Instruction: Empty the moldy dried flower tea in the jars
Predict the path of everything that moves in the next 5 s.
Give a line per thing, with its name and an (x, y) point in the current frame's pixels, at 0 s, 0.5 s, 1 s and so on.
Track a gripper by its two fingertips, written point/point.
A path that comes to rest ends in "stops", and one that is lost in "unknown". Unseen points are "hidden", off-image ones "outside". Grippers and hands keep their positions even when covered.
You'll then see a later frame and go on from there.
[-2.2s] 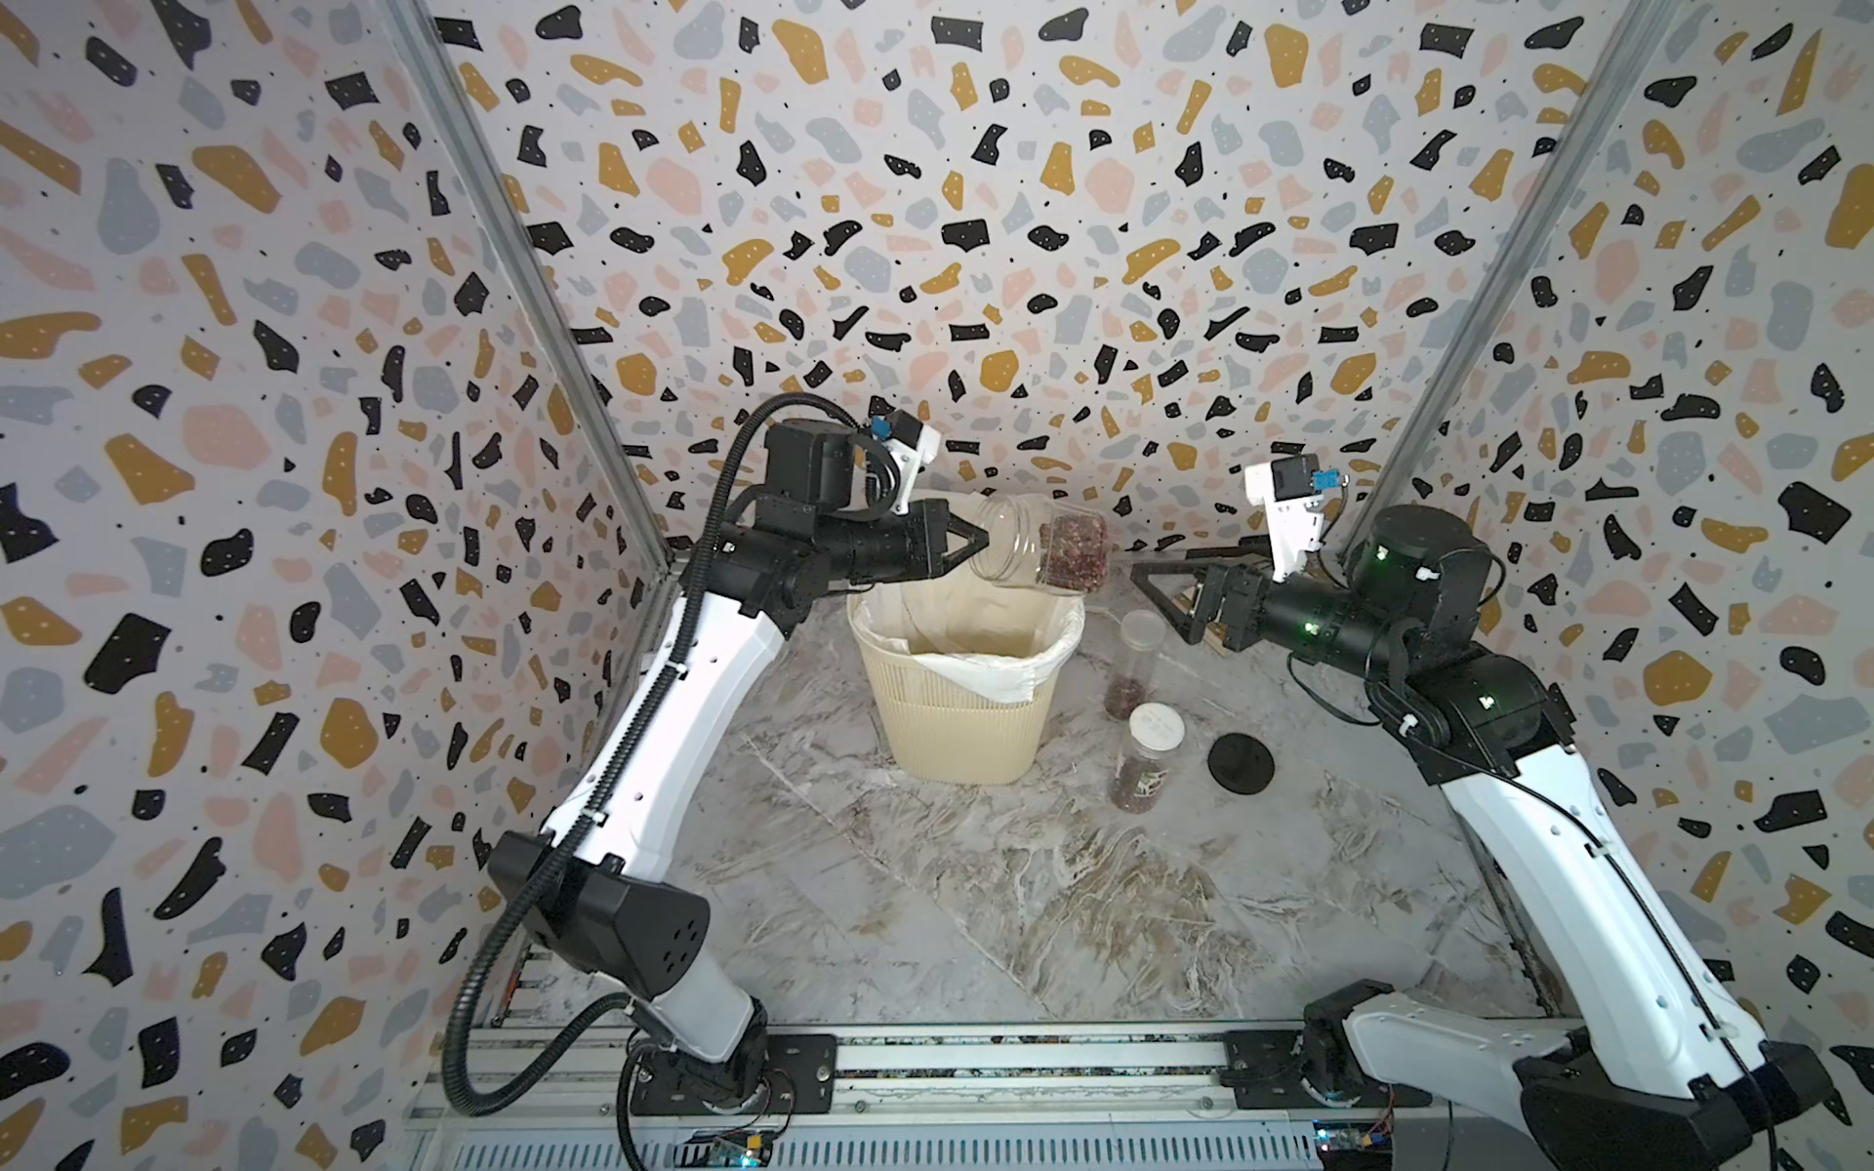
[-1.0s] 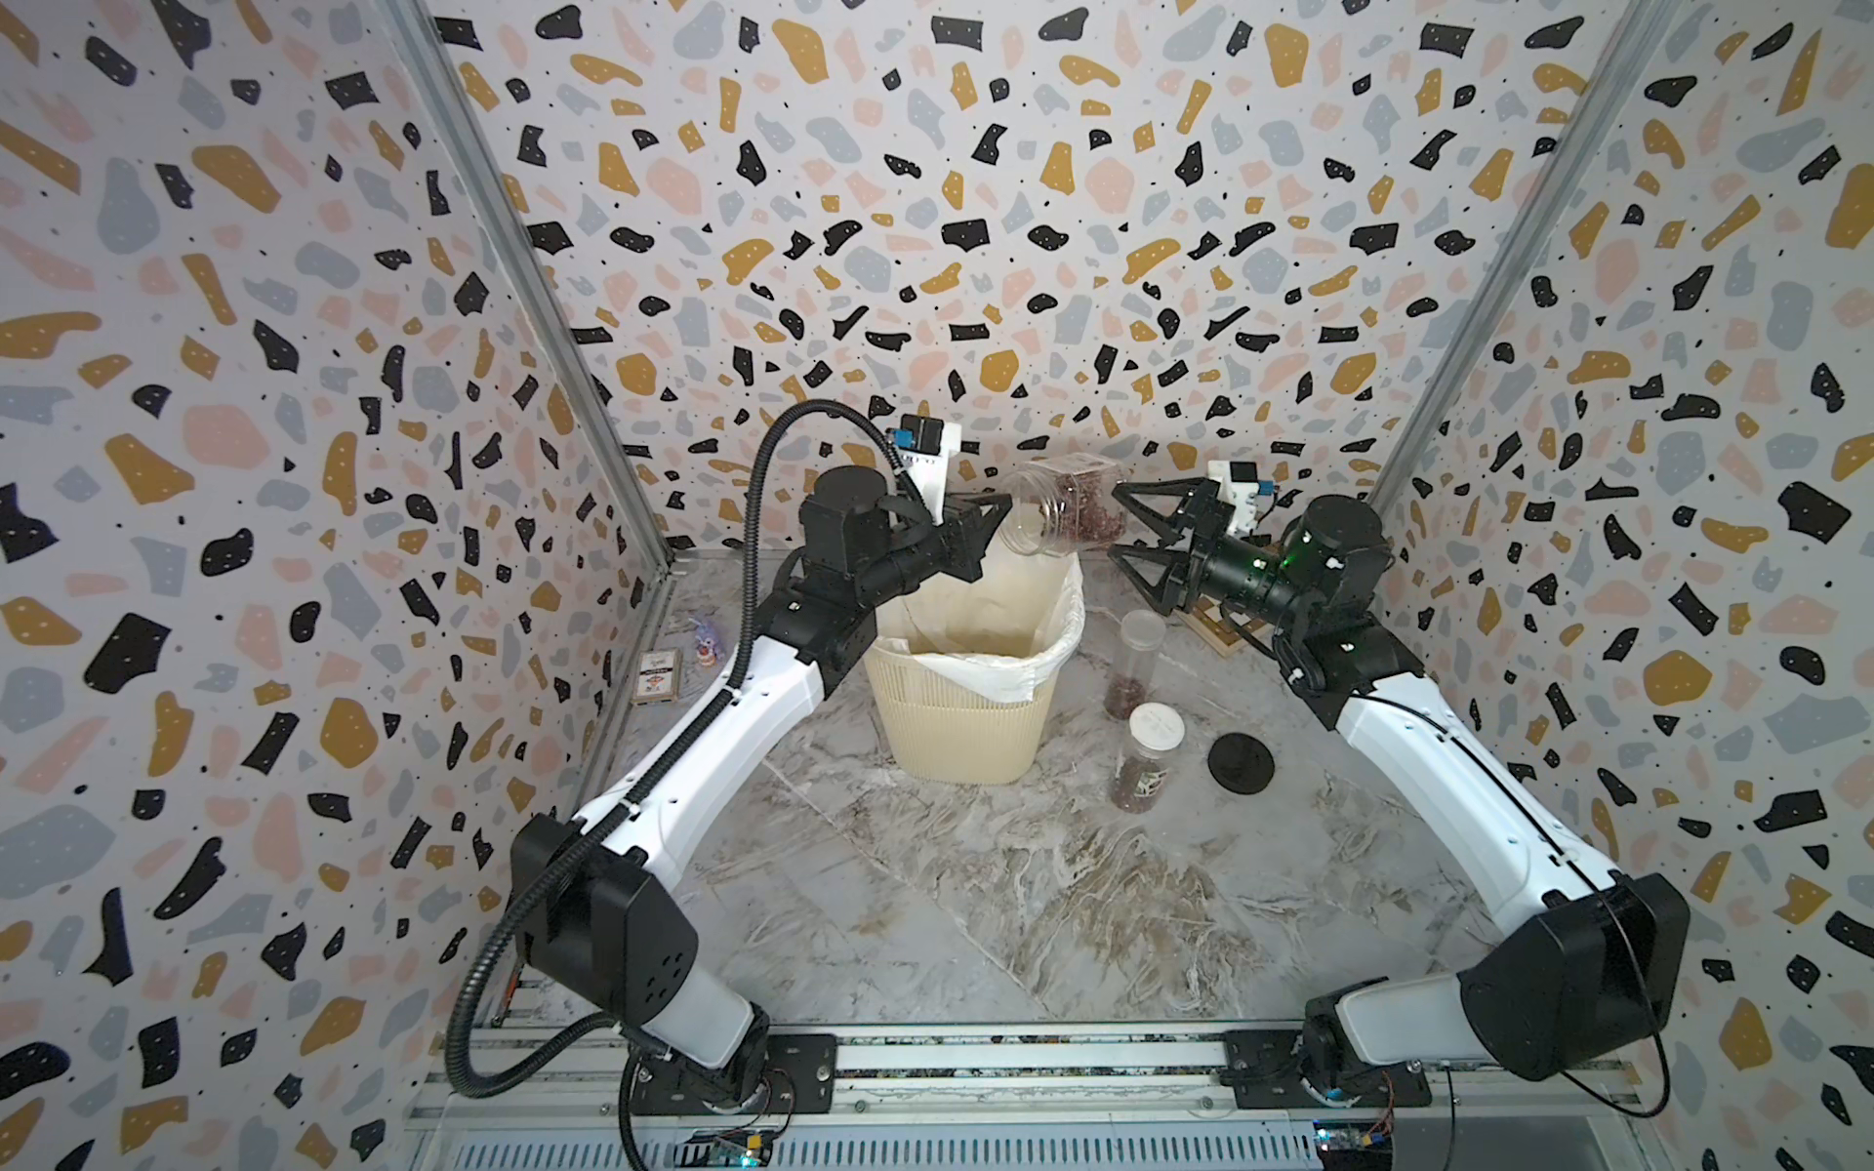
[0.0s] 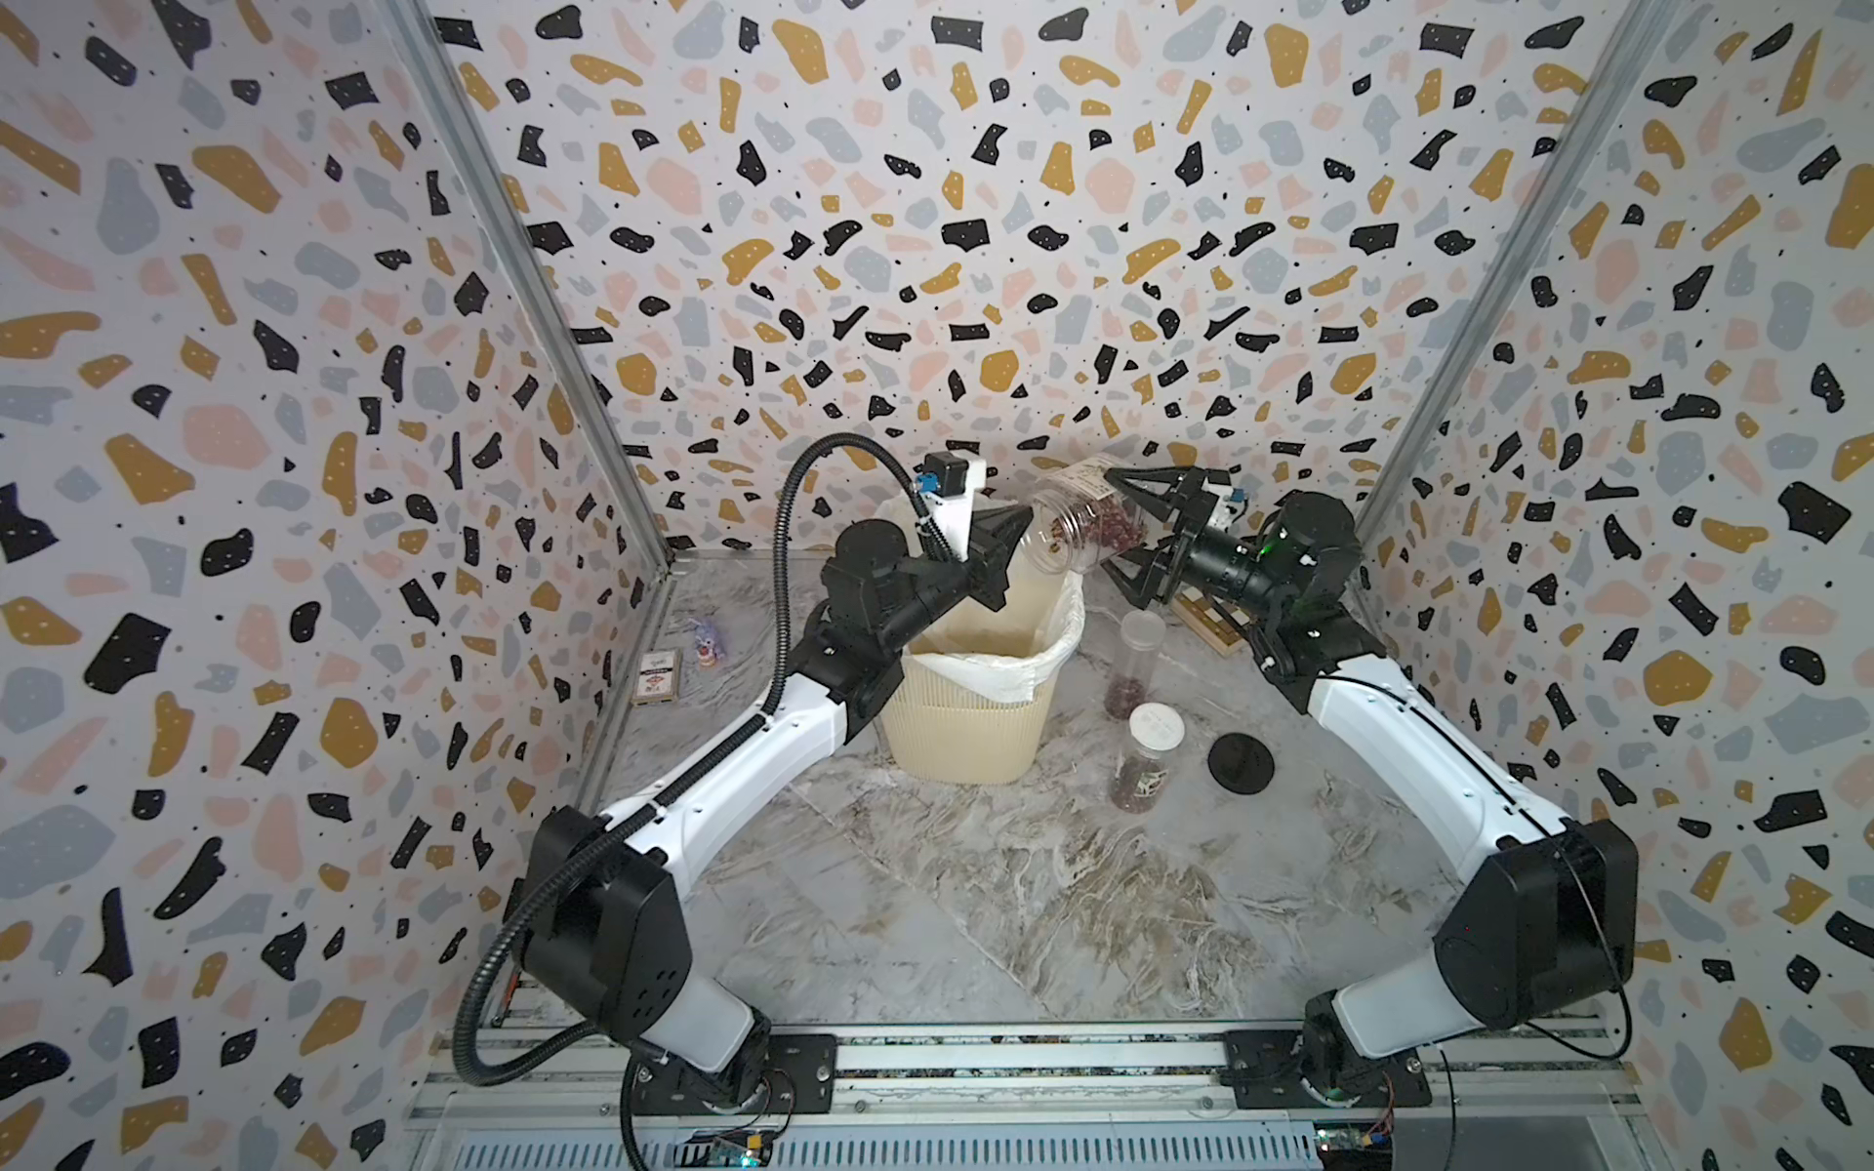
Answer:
clear labelled tea jar: (1078, 518) (1078, 524) (1063, 518) (1048, 504) (1024, 498) (1009, 496) (1009, 515) (1000, 511) (1000, 505) (1014, 494) (1019, 491)
left gripper: (1034, 506)/(1022, 536) (1037, 515)/(1022, 547) (1001, 518)/(992, 552) (934, 516)/(925, 564) (872, 536)/(864, 590) (836, 574)/(831, 624) (838, 589)/(832, 636) stops
right gripper: (1104, 471)/(1098, 556) (1086, 480)/(1098, 565) (1068, 480)/(1088, 557) (1052, 465)/(1078, 536) (1018, 465)/(1047, 524) (992, 469)/(1023, 518) (990, 496)/(1020, 541) (972, 527)/(1007, 559) (967, 538)/(1005, 566) (975, 530)/(1013, 559) (982, 521)/(1019, 551)

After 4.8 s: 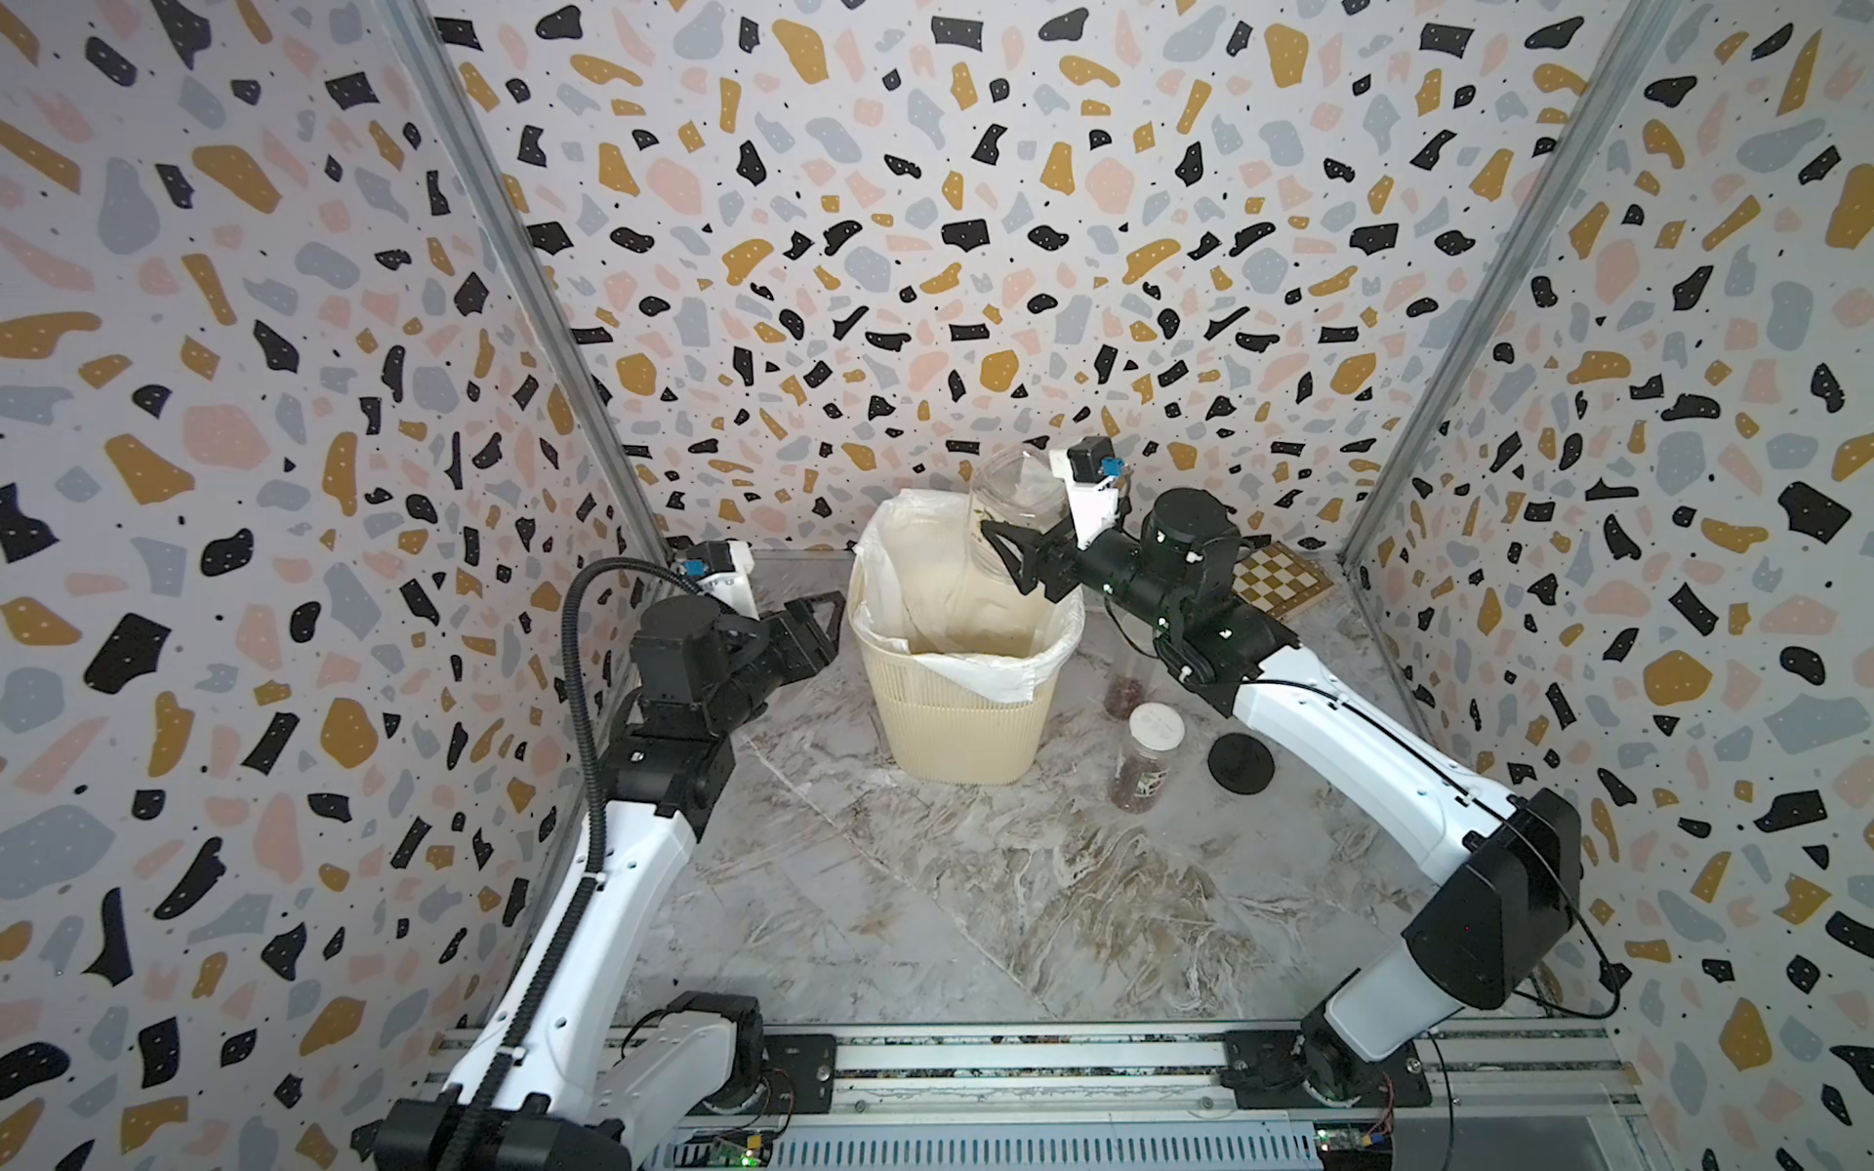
clear labelled tea jar: (1019, 489) (1020, 494) (1021, 499) (1025, 500) (1029, 498) (1031, 495) (1031, 497) (1031, 498) (1023, 494) (1002, 486) (849, 484)
left gripper: (843, 594)/(834, 641) (847, 586)/(836, 635) (851, 577)/(837, 629) (886, 553)/(875, 597) (942, 518)/(937, 549) (971, 509)/(971, 534) (992, 520)/(987, 543) (998, 521)/(992, 542) (988, 514)/(985, 532) (965, 504)/(965, 519) (826, 497)/(825, 515)
right gripper: (981, 524)/(1019, 553) (985, 515)/(1020, 548) (988, 507)/(1021, 544) (1000, 495)/(1028, 534) (1016, 482)/(1039, 522) (1029, 470)/(1047, 512) (1028, 473)/(1046, 515) (1028, 474)/(1045, 515) (1068, 472)/(1085, 513) (1119, 470)/(1133, 511) (1153, 499)/(1168, 540)

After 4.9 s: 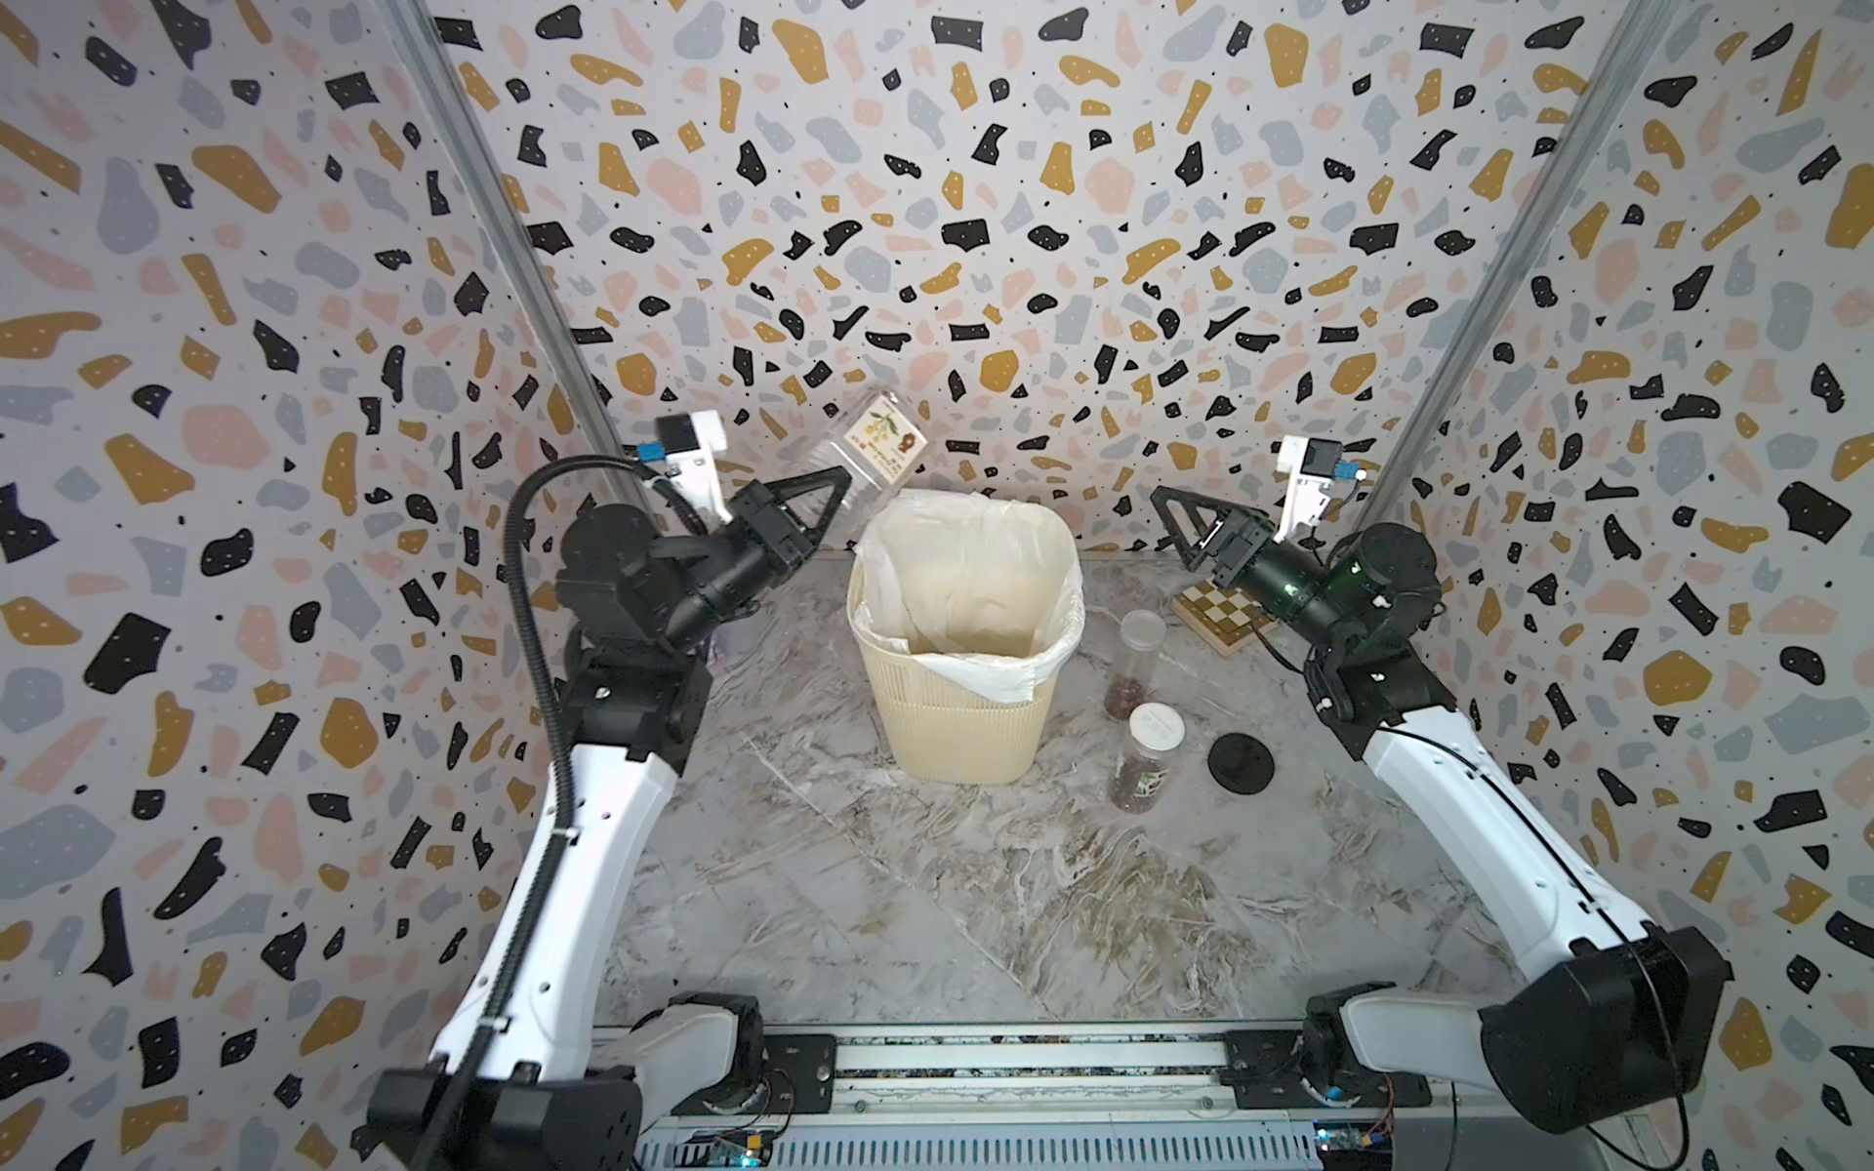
clear labelled tea jar: (873, 457) (755, 591) (761, 732) (750, 758) stops
left gripper: (846, 471)/(846, 489) (747, 597)/(738, 618) (753, 703)/(755, 723) (767, 694)/(767, 732) (767, 670)/(761, 720) (764, 659)/(776, 700) (760, 634)/(771, 665) (791, 677)/(798, 704) (811, 684)/(814, 714) (858, 715)/(850, 746) (905, 747)/(887, 779)
right gripper: (1154, 489)/(1168, 530) (1151, 539)/(1168, 580) (1162, 580)/(1180, 621) (1180, 612)/(1195, 659) (1192, 615)/(1206, 665) (1189, 618)/(1203, 667) (1150, 657)/(1167, 696) (1113, 700)/(1128, 741) (1116, 714)/(1131, 752) (1128, 711)/(1144, 745) (1139, 708)/(1157, 738)

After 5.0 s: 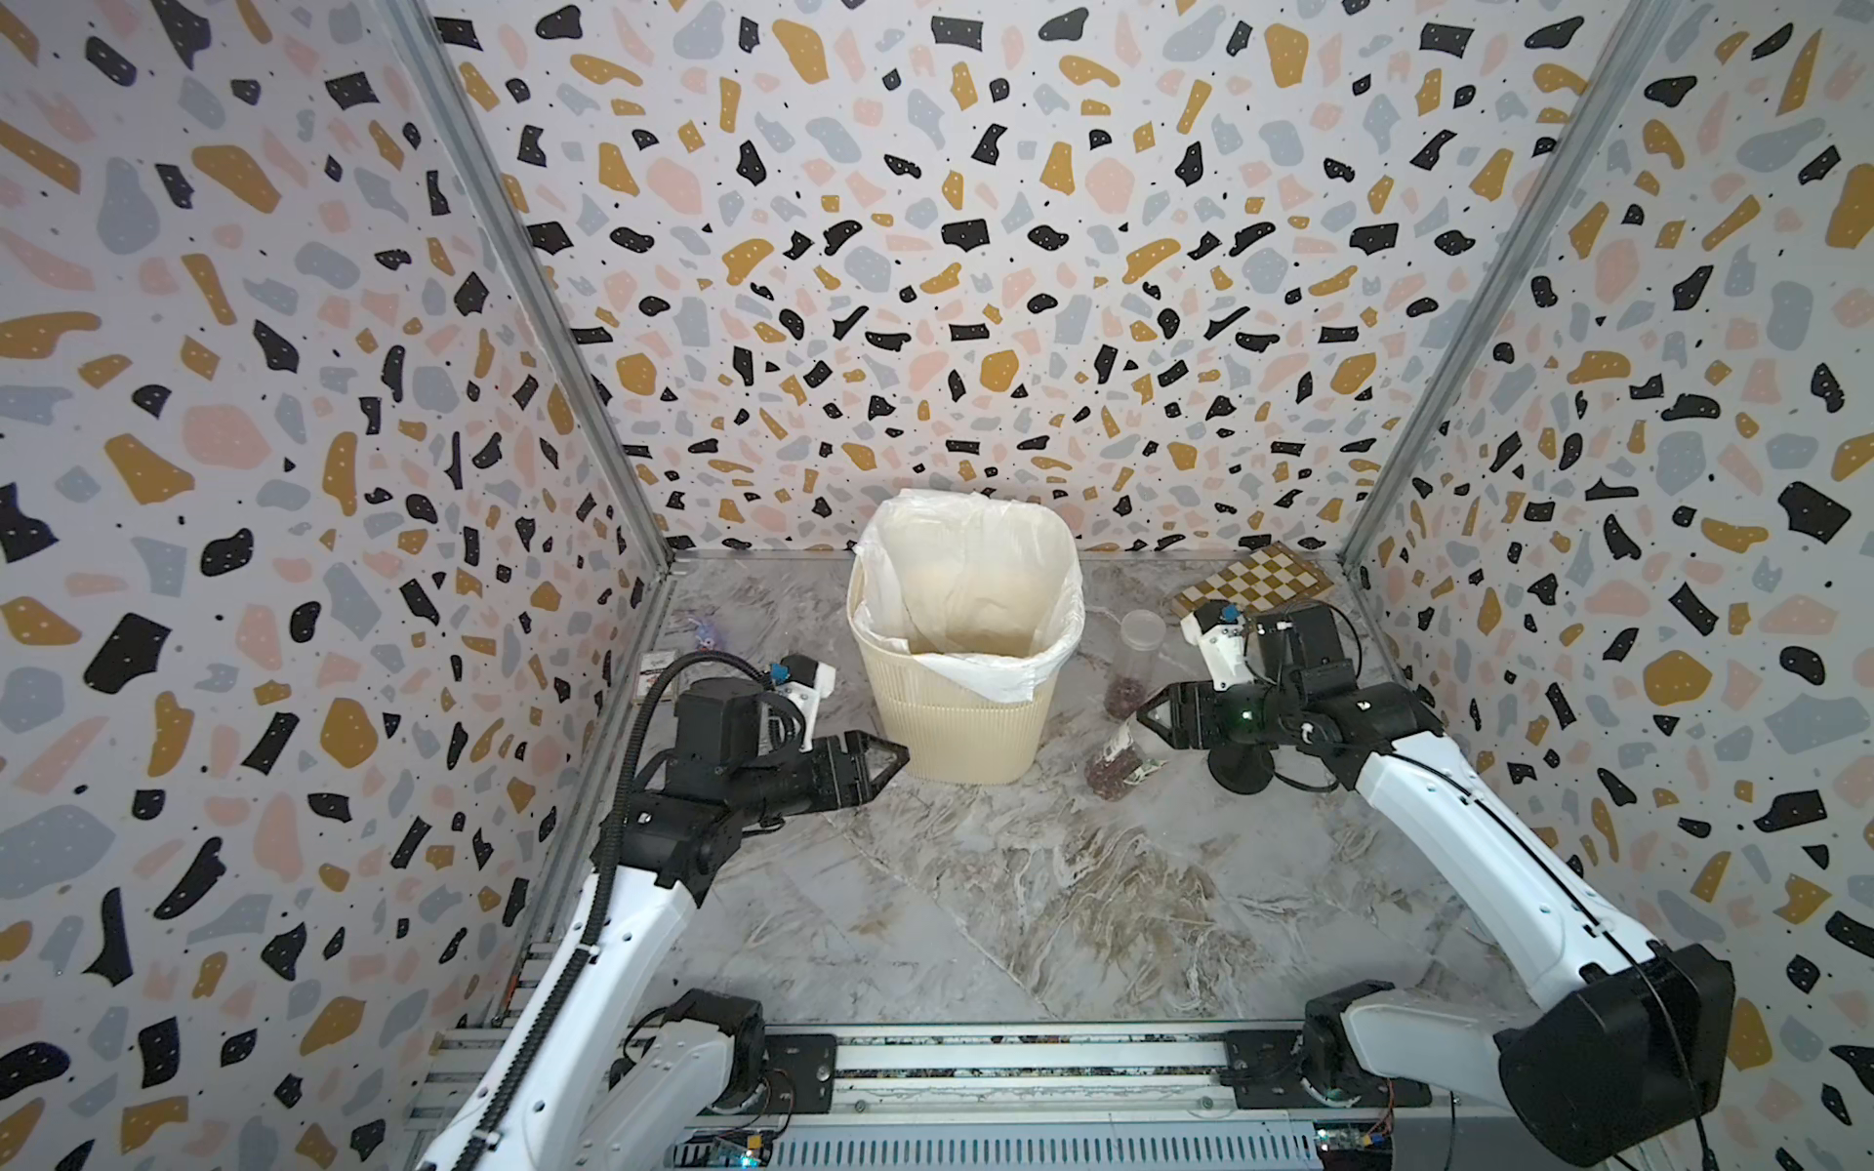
clear tea jar with white top: (1127, 755) (1081, 817) (1054, 828) (1044, 831) (1041, 829) (1040, 826) (1027, 808) (1010, 789) (1001, 785) (1002, 796) (1019, 822)
translucent white jar lid: (1151, 726) (1113, 779) (1095, 782) (1085, 779) (1082, 775) (1081, 770) (1068, 756) (1050, 743) (1039, 741) (1041, 748) (1063, 770)
left gripper: (905, 747)/(887, 779) (943, 773)/(969, 802) (1010, 793)/(1037, 849) (1036, 791)/(1065, 852) (1040, 790)/(1067, 852) (1040, 790)/(1066, 852) (1025, 785)/(1051, 838) (1011, 774)/(1035, 819) (1007, 770)/(1031, 811) (1009, 780)/(1033, 825) (1016, 802)/(1043, 861)
right gripper: (1139, 708)/(1157, 738) (1110, 761)/(1130, 785) (1081, 782)/(1104, 802) (1070, 779)/(1091, 800) (1067, 775)/(1088, 795) (1066, 770)/(1086, 790) (1064, 747)/(1080, 768) (1049, 729)/(1068, 749) (1031, 735)/(1051, 755) (1036, 734)/(1054, 760) (1064, 742)/(1070, 793)

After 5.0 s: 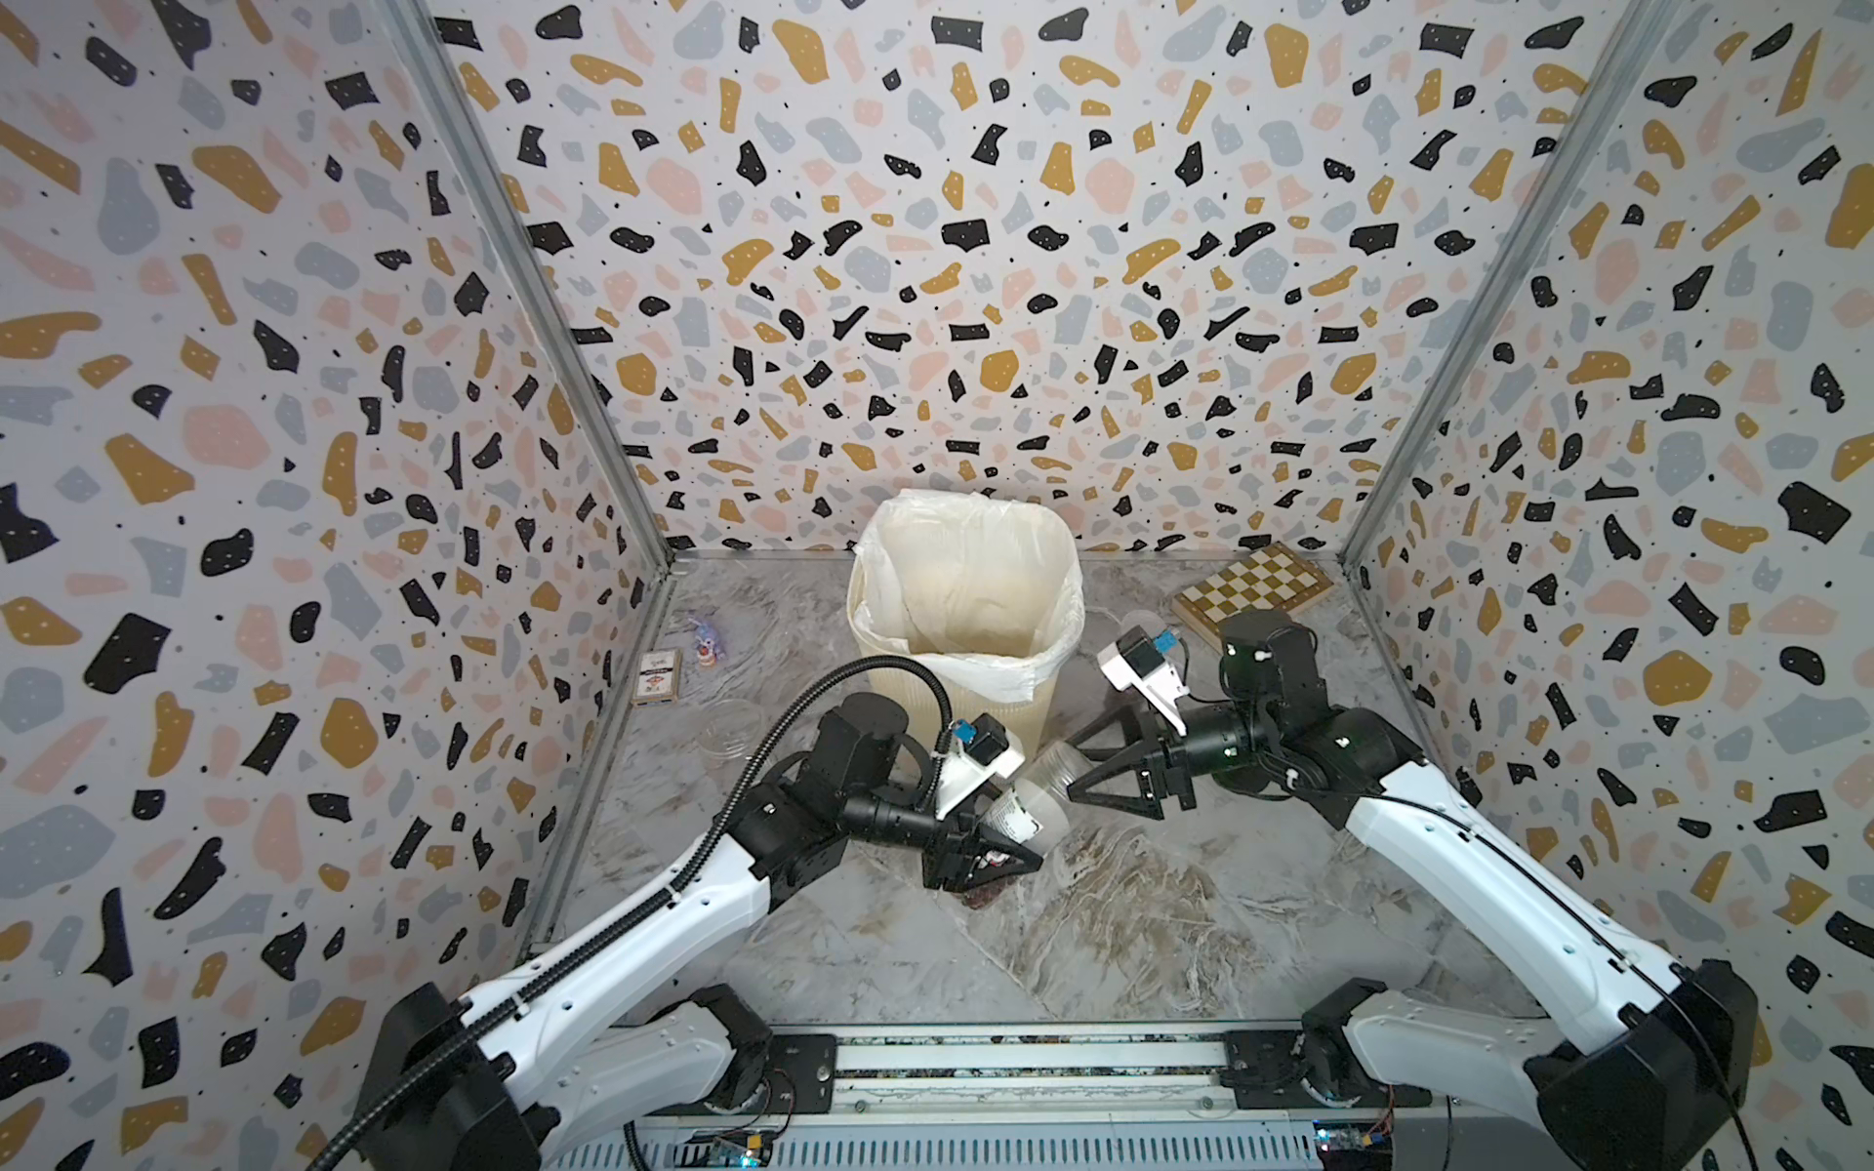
clear tea jar with white top: (1019, 823) (1022, 820) (1001, 785) (998, 787) (1015, 808) (1021, 823) (992, 787) (992, 788) (1008, 817) (1014, 830) (992, 791)
translucent white jar lid: (1063, 770) (1068, 770) (1041, 738) (1037, 743) (1059, 758) (1069, 774) (1032, 740) (1032, 742) (1054, 769) (1061, 782) (1031, 745)
left gripper: (1016, 802)/(1043, 861) (1019, 802)/(1045, 861) (1001, 773)/(1027, 816) (1000, 775)/(1024, 818) (1013, 793)/(1040, 852) (1013, 806)/(1042, 869) (995, 775)/(1018, 823) (994, 777)/(1018, 824) (1003, 802)/(1030, 865) (1004, 812)/(1031, 878) (995, 778)/(1020, 830)
right gripper: (1063, 744)/(1069, 793) (1085, 722)/(1088, 782) (1054, 727)/(1056, 750) (1038, 731)/(1052, 756) (1067, 729)/(1077, 786) (1067, 731)/(1087, 808) (1034, 729)/(1037, 752) (1033, 731)/(1041, 760) (1055, 745)/(1063, 800) (1054, 746)/(1073, 812) (1035, 710)/(1038, 752)

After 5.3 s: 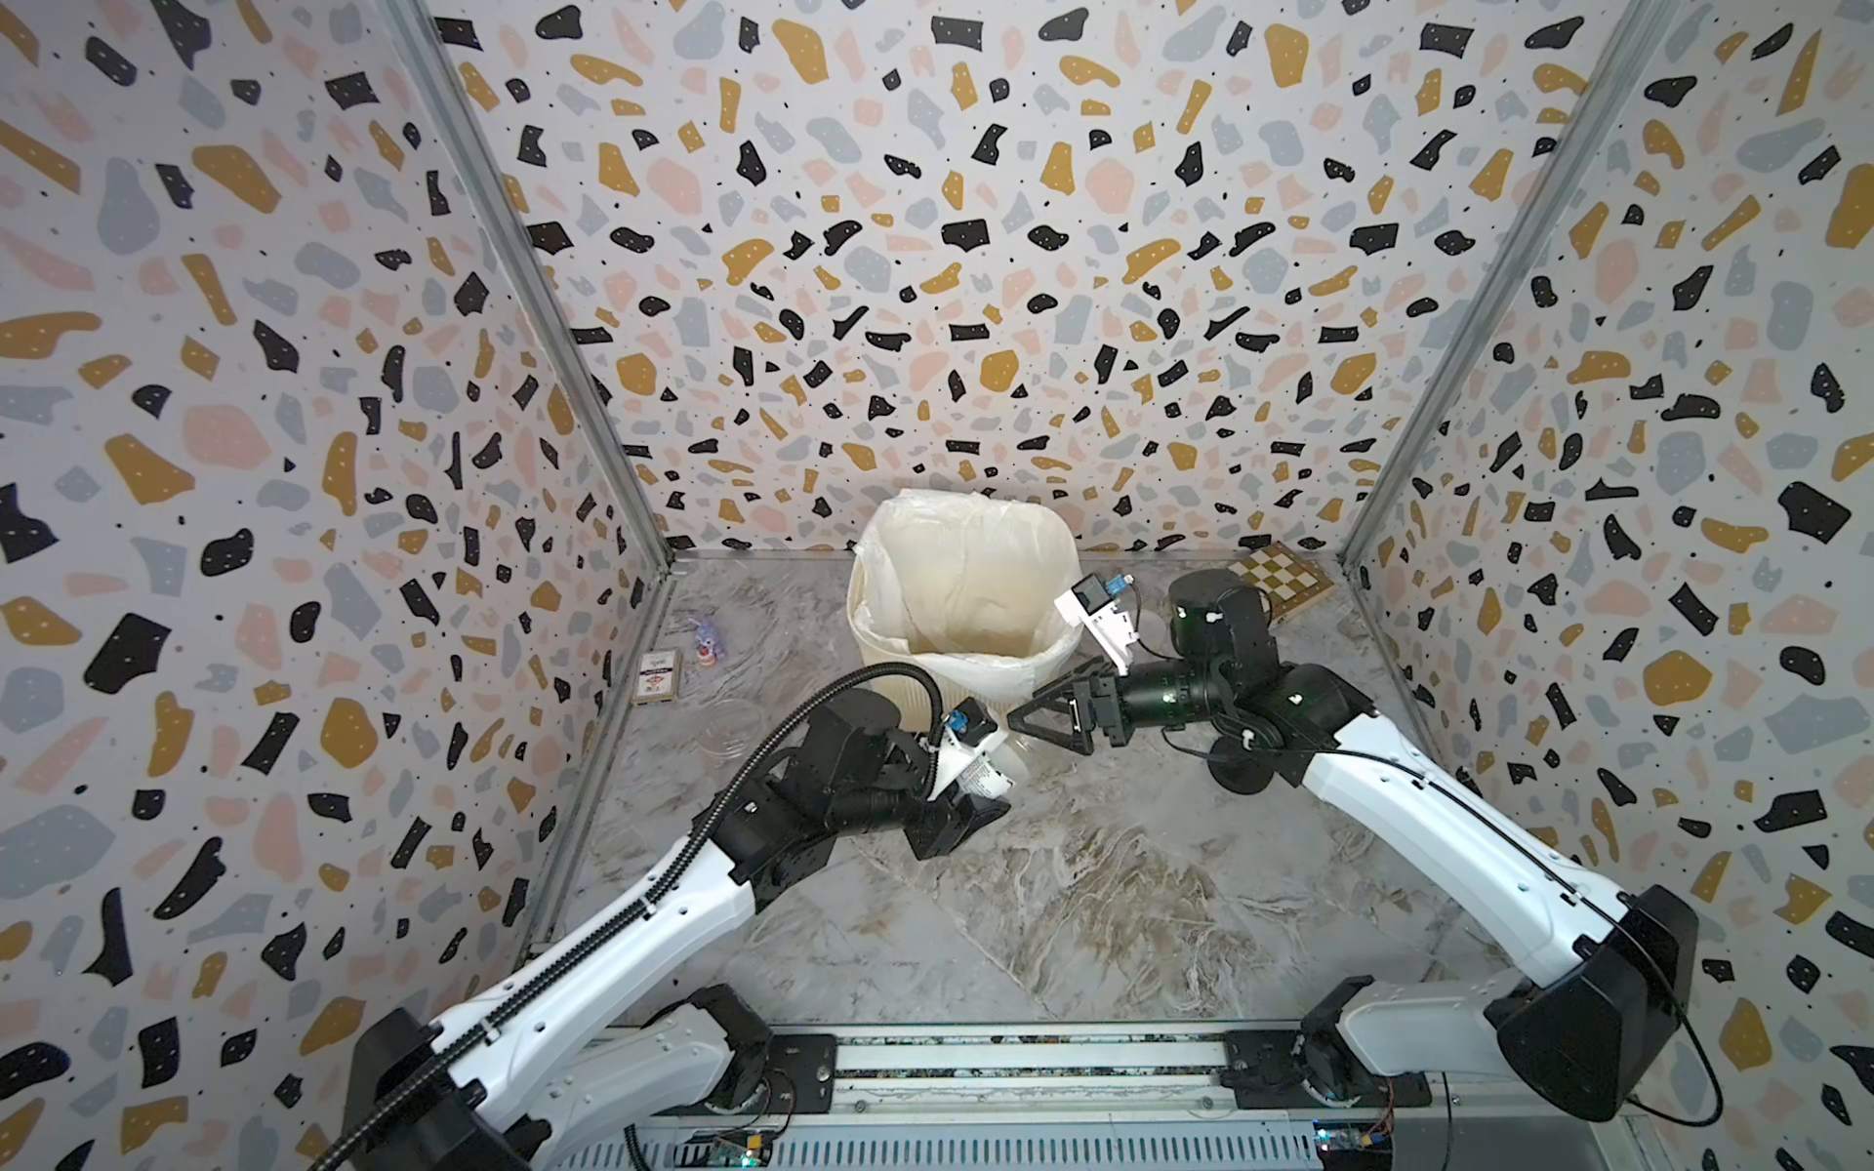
clear tea jar with white top: (978, 776) (978, 776) (998, 812) (1005, 823) (992, 796) (983, 781) (981, 780) (990, 803) (1001, 827) stops
translucent white jar lid: (1013, 729) (1013, 729) (1044, 758) (1056, 766) (1038, 742) (1025, 728) (1022, 728) (1036, 750) (1054, 773) (1089, 729) (1119, 679)
left gripper: (987, 764)/(1010, 805) (987, 764)/(1010, 805) (996, 795)/(1021, 854) (998, 805)/(1024, 871) (990, 782)/(1016, 839) (985, 769)/(1010, 819) (984, 769)/(1007, 817) (989, 789)/(1014, 846) (991, 811)/(1017, 876) (984, 812)/(1009, 875) (978, 808)/(1001, 867)
right gripper: (1007, 714)/(1022, 735) (1007, 717)/(1022, 738) (1029, 734)/(1053, 785) (1041, 735)/(1061, 802) (1036, 714)/(1035, 773) (1030, 707)/(1021, 751) (1022, 719)/(1019, 749) (1033, 730)/(1038, 777) (1046, 737)/(1065, 804) (1081, 701)/(1091, 754) (1113, 662)/(1107, 697)

